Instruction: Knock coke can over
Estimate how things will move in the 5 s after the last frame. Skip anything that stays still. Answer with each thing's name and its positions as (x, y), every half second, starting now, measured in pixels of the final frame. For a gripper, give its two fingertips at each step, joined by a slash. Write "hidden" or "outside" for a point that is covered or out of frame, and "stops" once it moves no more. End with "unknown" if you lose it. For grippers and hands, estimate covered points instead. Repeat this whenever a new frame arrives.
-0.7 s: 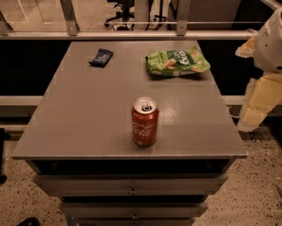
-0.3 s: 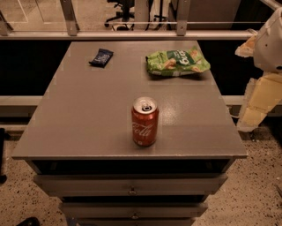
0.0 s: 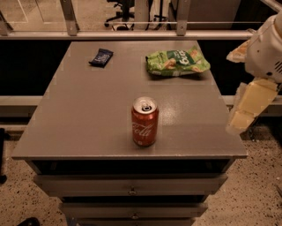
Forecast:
red coke can: (145, 122) (145, 122) (145, 122) (145, 122) (143, 122) (140, 121) (136, 120) (131, 118) (124, 112) (117, 104) (112, 95)
robot gripper: (233, 131)/(227, 58) (199, 136)/(205, 72) (174, 135)/(189, 80) (166, 132)/(185, 83) (157, 131)/(179, 85) (146, 130)/(172, 86) (134, 129)/(163, 86) (122, 128)/(152, 86) (111, 123)/(142, 83) (103, 114)/(134, 76) (99, 103)/(130, 66)

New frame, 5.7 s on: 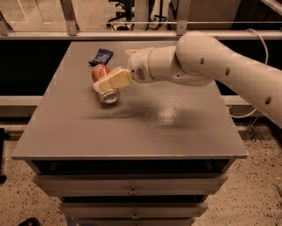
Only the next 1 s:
robot gripper: (96, 87)/(126, 52) (105, 89)/(133, 52) (126, 94)/(149, 55)

